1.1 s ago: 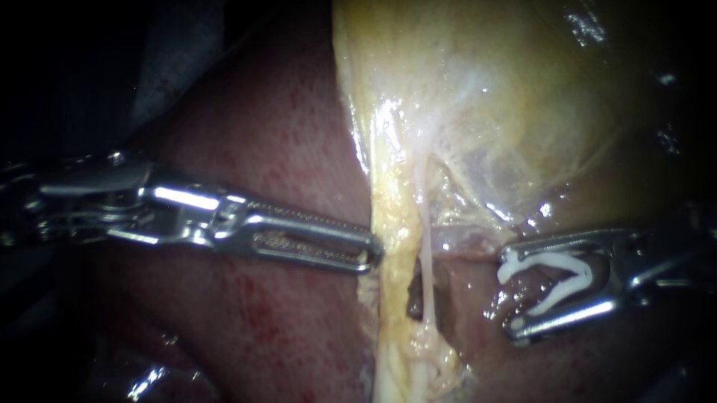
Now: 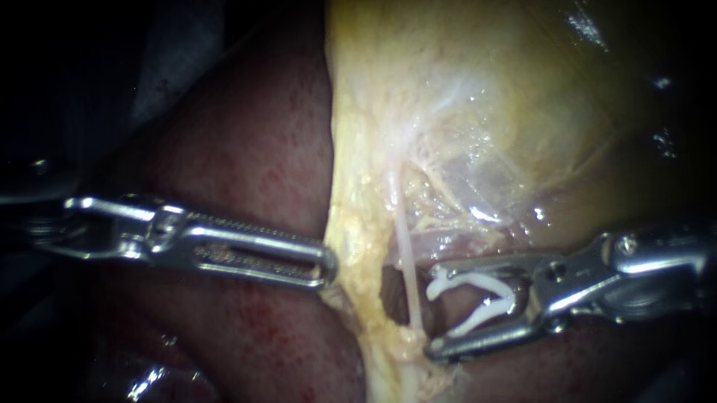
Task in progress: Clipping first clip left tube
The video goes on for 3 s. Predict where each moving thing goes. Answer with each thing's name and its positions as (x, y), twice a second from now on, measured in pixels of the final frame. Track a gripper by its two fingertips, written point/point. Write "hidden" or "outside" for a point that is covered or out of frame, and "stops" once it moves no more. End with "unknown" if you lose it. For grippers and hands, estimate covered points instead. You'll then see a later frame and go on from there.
white surgical clip: (472, 302) (428, 311) (399, 316) (378, 325) (370, 334) stops
right gripper: (432, 272)/(428, 354) (395, 280)/(385, 362) (365, 283)/(358, 364) (343, 294)/(338, 371) (334, 309)/(332, 374) (335, 321)/(333, 359) (335, 329)/(334, 350)

